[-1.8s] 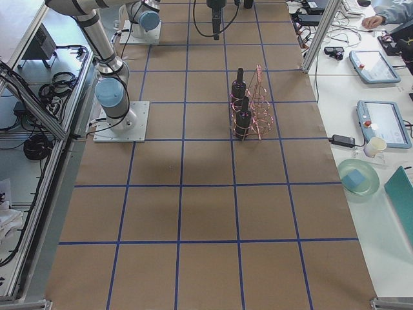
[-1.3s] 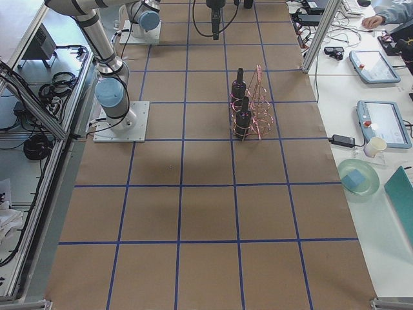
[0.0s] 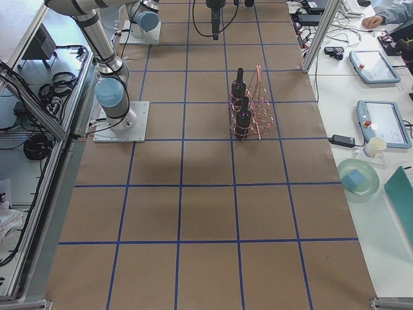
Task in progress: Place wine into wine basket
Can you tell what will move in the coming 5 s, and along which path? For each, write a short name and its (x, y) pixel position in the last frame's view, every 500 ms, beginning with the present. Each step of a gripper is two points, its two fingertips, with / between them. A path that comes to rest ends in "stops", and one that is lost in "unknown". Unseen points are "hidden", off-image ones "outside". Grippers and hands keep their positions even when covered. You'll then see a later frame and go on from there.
dark wine bottle: (249, 1) (249, 2) (244, 9) (236, 20) (230, 25) (224, 29) (220, 32) stops
robot's left gripper: outside outside outside (236, 1)/(238, 3) (227, 9)/(228, 12) (223, 14)/(223, 17) (222, 16)/(223, 19) (222, 17)/(222, 20) (222, 13)/(223, 20) outside/(225, 5) outside
robot's right gripper: (216, 28)/(216, 40) (216, 28)/(216, 40) (216, 28)/(216, 40) (216, 28)/(216, 40) (216, 28)/(216, 40) (216, 28)/(216, 41) (216, 28)/(216, 40) (216, 28)/(216, 40) (217, 28)/(216, 40) (225, 27)/(224, 40) (236, 28)/(234, 41)

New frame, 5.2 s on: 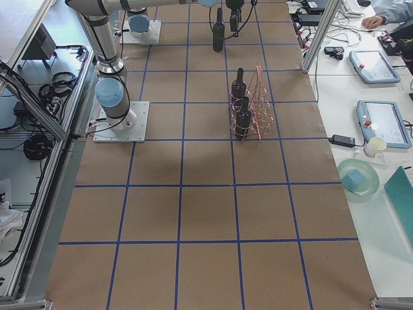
robot's right gripper: (240, 23)/(236, 36) (243, 7)/(237, 19) (229, 8)/(223, 18) (224, 9)/(219, 18) (223, 12)/(220, 19) (223, 15)/(221, 19) (222, 18)/(221, 20) (220, 17)/(220, 18) (223, 9)/(221, 15) outside/(221, 9) (224, 4)/(220, 14)

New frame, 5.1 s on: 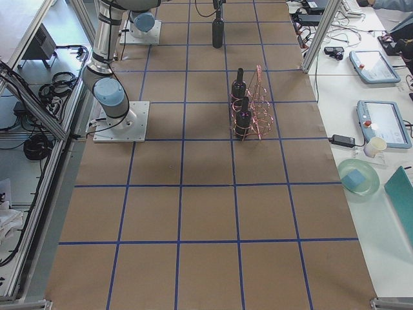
dark wine bottle: (217, 30) (217, 30) (218, 29) (218, 28) (219, 27) (220, 29) (218, 43) (216, 57) (216, 70) (228, 79) (237, 85)
robot's right gripper: (224, 5)/(219, 14) (220, 10)/(216, 19) (219, 13)/(217, 19) (218, 14)/(217, 18) (218, 11)/(216, 15) (224, 12)/(223, 15) (219, 23)/(218, 27) (212, 37)/(212, 41) (217, 50)/(218, 54) (227, 59)/(229, 64) (238, 65)/(240, 70)

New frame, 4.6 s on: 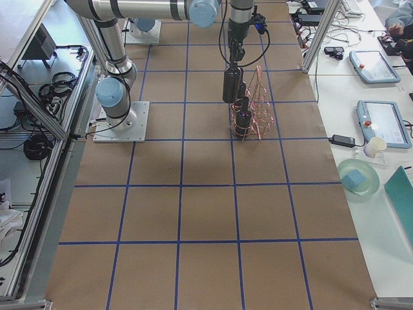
dark wine bottle: (231, 82) (239, 86) (244, 91) (243, 96) (243, 101) (242, 105) stops
robot's right gripper: (231, 61)/(233, 66) (240, 66)/(243, 70) (244, 71)/(246, 75) (244, 73)/(246, 78) (245, 81)/(248, 86) (245, 83)/(248, 88) (246, 74)/(254, 86) (237, 51)/(244, 63) (226, 27)/(227, 39) (219, 26)/(220, 37) (219, 26)/(220, 38)

